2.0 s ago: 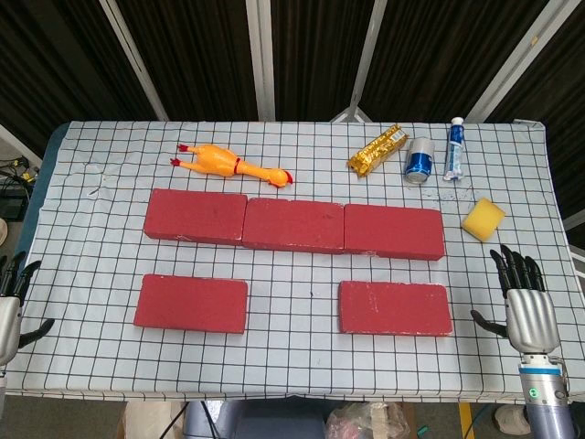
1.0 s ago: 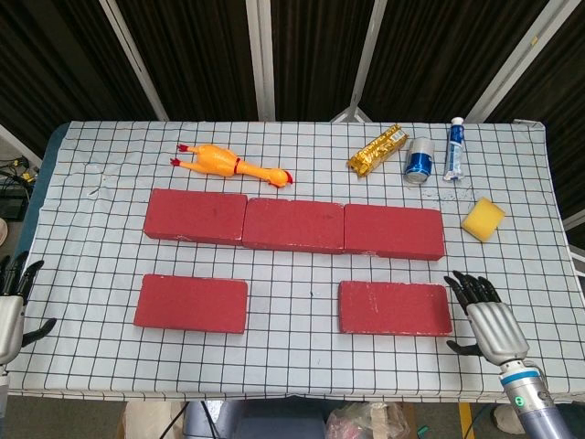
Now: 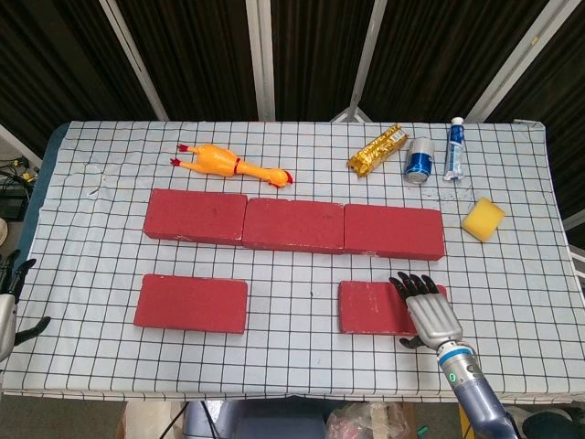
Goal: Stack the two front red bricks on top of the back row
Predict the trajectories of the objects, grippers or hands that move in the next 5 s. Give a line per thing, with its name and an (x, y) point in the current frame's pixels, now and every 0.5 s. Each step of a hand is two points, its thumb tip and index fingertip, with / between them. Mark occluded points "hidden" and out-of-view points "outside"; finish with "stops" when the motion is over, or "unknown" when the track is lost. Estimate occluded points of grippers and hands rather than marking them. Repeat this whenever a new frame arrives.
scuffed red brick: (395, 308) (395, 308) (394, 305) (395, 293) (398, 253) (365, 229) (354, 216) (353, 216) (351, 219) stops
left robot hand: (49, 318)/(35, 261) (48, 318)/(34, 261) (49, 318)/(34, 261) (49, 318)/(35, 261) (47, 317)/(32, 260) (40, 315)/(22, 259) stops
right robot hand: (400, 340)/(390, 279) (400, 336)/(390, 275) (404, 332)/(393, 274) (405, 321)/(396, 265) (405, 283)/(401, 225) (373, 255)/(367, 199) (361, 241)/(355, 187) (360, 241)/(355, 188) (358, 245)/(353, 191) stops

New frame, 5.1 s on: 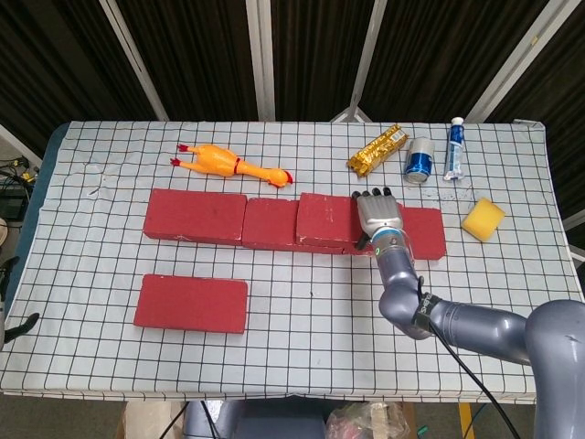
left robot hand: (38, 315)/(18, 258) (37, 316)/(16, 258) (36, 316)/(16, 259) (35, 316)/(15, 260) (34, 316)/(14, 260) (35, 316)/(15, 260) (55, 320)/(39, 259) (81, 324)/(73, 260) (103, 324)/(107, 259) (136, 325)/(153, 262) (156, 330)/(177, 270)
right robot hand: (357, 247)/(354, 195) (357, 247)/(354, 195) (359, 249)/(354, 195) (358, 250)/(353, 194) (358, 250)/(352, 193) (357, 245)/(352, 186) (409, 258)/(410, 190) (468, 300)/(479, 231) (482, 325)/(500, 259) (485, 327)/(504, 261) (486, 327)/(505, 261)

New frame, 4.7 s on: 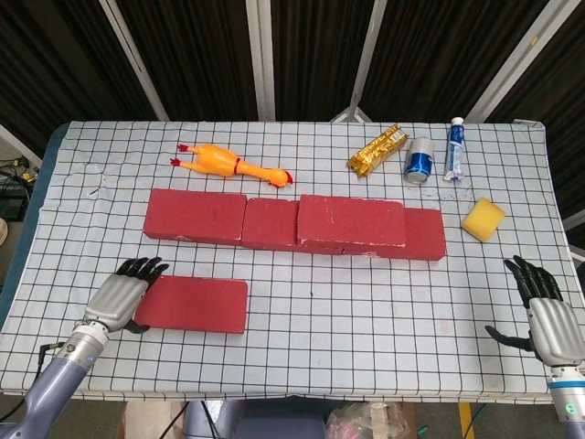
red brick: (192, 304) (192, 304) (193, 302) (194, 301) (193, 288) (192, 259) (196, 224) (197, 207) (211, 206) (222, 209) (230, 211)
left robot hand: (148, 327)/(167, 266) (162, 331)/(183, 273) (170, 329)/(191, 272) (174, 327)/(196, 271) (175, 314)/(194, 259) (174, 285)/(192, 230) (179, 251)/(196, 195) (184, 232)/(197, 178) (198, 230)/(212, 179) (208, 232)/(222, 180) (216, 233)/(232, 183)
right robot hand: (486, 327)/(505, 261) (485, 327)/(505, 262) (488, 327)/(508, 261) (489, 328)/(509, 262) (488, 328)/(508, 263) (487, 308)/(507, 243) (473, 267)/(488, 201) (465, 265)/(478, 199) (471, 270)/(486, 204) (478, 271)/(496, 205) (482, 271)/(501, 206)

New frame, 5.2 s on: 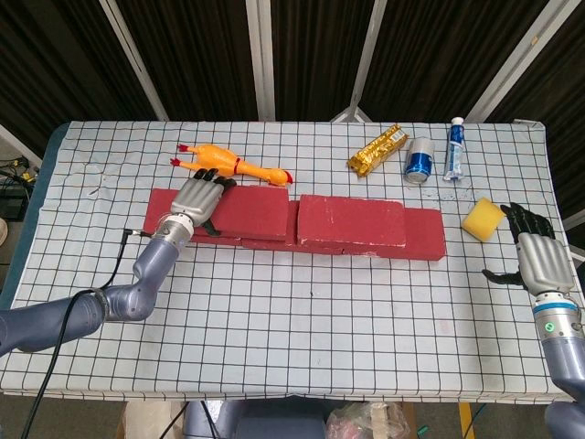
left robot hand: (219, 233)/(236, 184) (224, 233)/(239, 184) (227, 234)/(243, 185) (229, 235)/(244, 186) (228, 235)/(245, 186) (228, 236)/(245, 186) (229, 236)/(246, 186) (229, 236)/(245, 184) (224, 229)/(240, 170) (165, 227)/(178, 169) (139, 241)/(153, 190)
right robot hand: (484, 272)/(502, 207) (486, 270)/(505, 205) (486, 270)/(505, 205) (487, 270)/(506, 205) (488, 270)/(507, 205) (489, 270)/(509, 205) (491, 269)/(511, 205) (492, 269)/(512, 205) (489, 272)/(508, 207) (471, 282)/(482, 221) (457, 287)/(463, 228)

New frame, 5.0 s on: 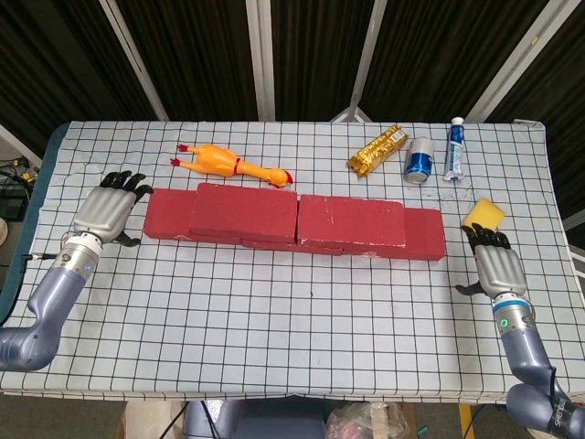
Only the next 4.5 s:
left robot hand: (139, 241)/(153, 190) (152, 250)/(165, 203) (164, 252)/(178, 204) (168, 253)/(183, 206) (174, 254)/(190, 208) (178, 256)/(194, 211) (172, 254)/(185, 207) (139, 267)/(146, 208) (97, 304)/(96, 241) (80, 325)/(74, 263)
right robot hand: (457, 287)/(463, 228) (450, 289)/(455, 229) (450, 285)/(457, 225) (468, 270)/(486, 208) (473, 268)/(494, 205) (475, 268)/(497, 205) (476, 270)/(497, 206) (476, 288)/(494, 223) (480, 313)/(495, 249) (482, 319)/(495, 255)

